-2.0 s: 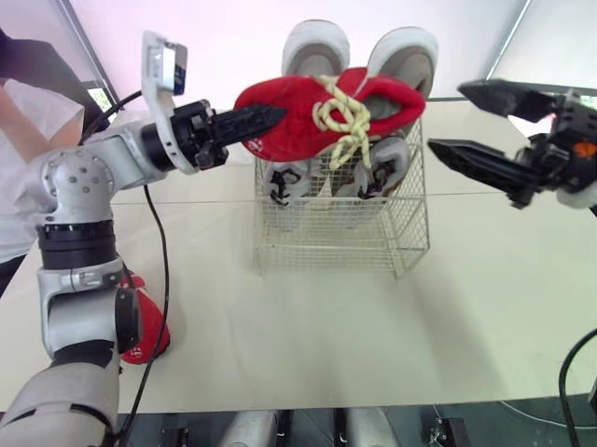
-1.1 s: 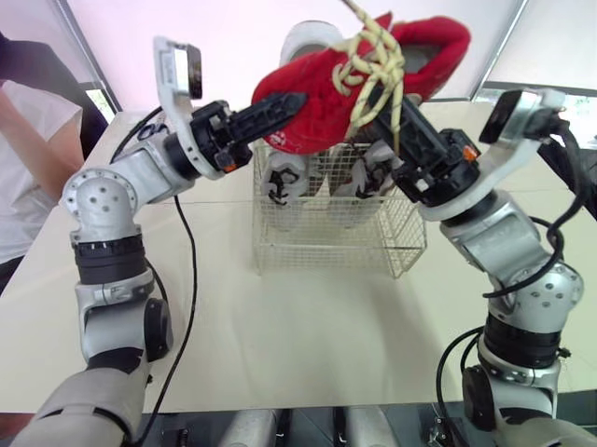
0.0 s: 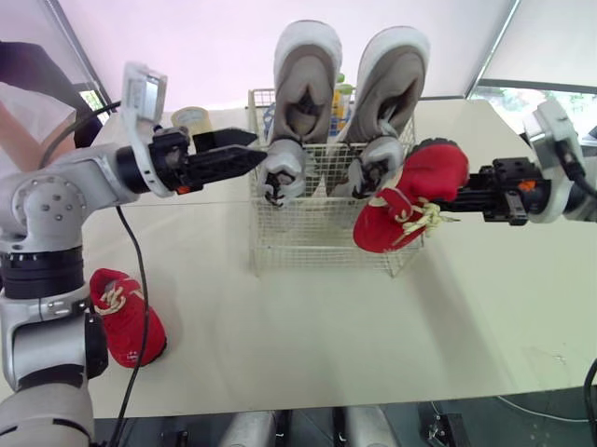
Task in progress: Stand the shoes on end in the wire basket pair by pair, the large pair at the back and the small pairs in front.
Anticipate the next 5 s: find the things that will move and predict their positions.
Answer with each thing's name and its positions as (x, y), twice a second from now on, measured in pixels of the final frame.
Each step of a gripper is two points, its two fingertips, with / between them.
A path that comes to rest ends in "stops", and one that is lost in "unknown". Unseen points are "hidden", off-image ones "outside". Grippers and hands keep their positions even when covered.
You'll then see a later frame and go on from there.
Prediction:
small red shoe with yellow laces: (410, 196) (399, 204) (389, 212) (385, 219) (382, 218) (386, 219) (389, 221) (393, 222) stops
small red shoe with yellow laces: (128, 318) (128, 318) (128, 318) (129, 316) (127, 317) (130, 315) (133, 313) (138, 304) (151, 269) (217, 204) (291, 152)
left gripper: (268, 156)/(258, 137) (275, 157)/(264, 138) (282, 158)/(269, 139) (276, 161)/(261, 141) (231, 181)/(208, 161) (194, 214)/(176, 200) (157, 247)/(143, 239) (130, 267)/(119, 264) (141, 236)/(126, 235) (210, 169)/(195, 164) (287, 115)/(272, 105)
right gripper: (420, 204)/(424, 193) (410, 212)/(417, 197) (401, 225)/(408, 203) (407, 243)/(414, 193) (450, 198)/(464, 133) (423, 214)/(430, 147) (396, 231)/(396, 160) (375, 243)/(369, 171) (377, 240)/(373, 169) (382, 230)/(382, 160) (389, 221)/(393, 153)

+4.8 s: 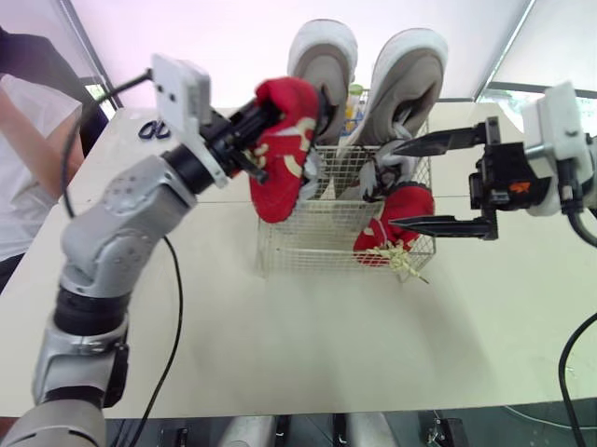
small red shoe with yellow laces: (396, 223) (396, 223) (393, 223) (396, 223) (399, 223) (406, 224) (412, 225) (411, 224) (406, 222) (399, 222) (394, 221)
small red shoe with yellow laces: (285, 149) (299, 156) (290, 175) (294, 181) (298, 186) (307, 188) (319, 189) (317, 220) (301, 214) (287, 211) (288, 212)
left gripper: (282, 110)/(268, 101) (295, 124)/(279, 113) (279, 149)/(264, 140) (284, 156)/(270, 145) (288, 163)/(275, 151) (297, 172)/(285, 156) (310, 174)/(298, 156) (316, 226)/(291, 194) (291, 216)/(244, 172) (267, 216)/(226, 171) (240, 224)/(208, 182)
right gripper: (387, 222)/(391, 152) (391, 220)/(396, 155) (380, 207)/(383, 143) (377, 211)/(381, 149) (375, 216)/(378, 155) (380, 216)/(383, 156) (382, 217)/(385, 156) (382, 219)/(385, 157) (382, 216)/(385, 155) (378, 213)/(382, 153) (399, 208)/(408, 149)

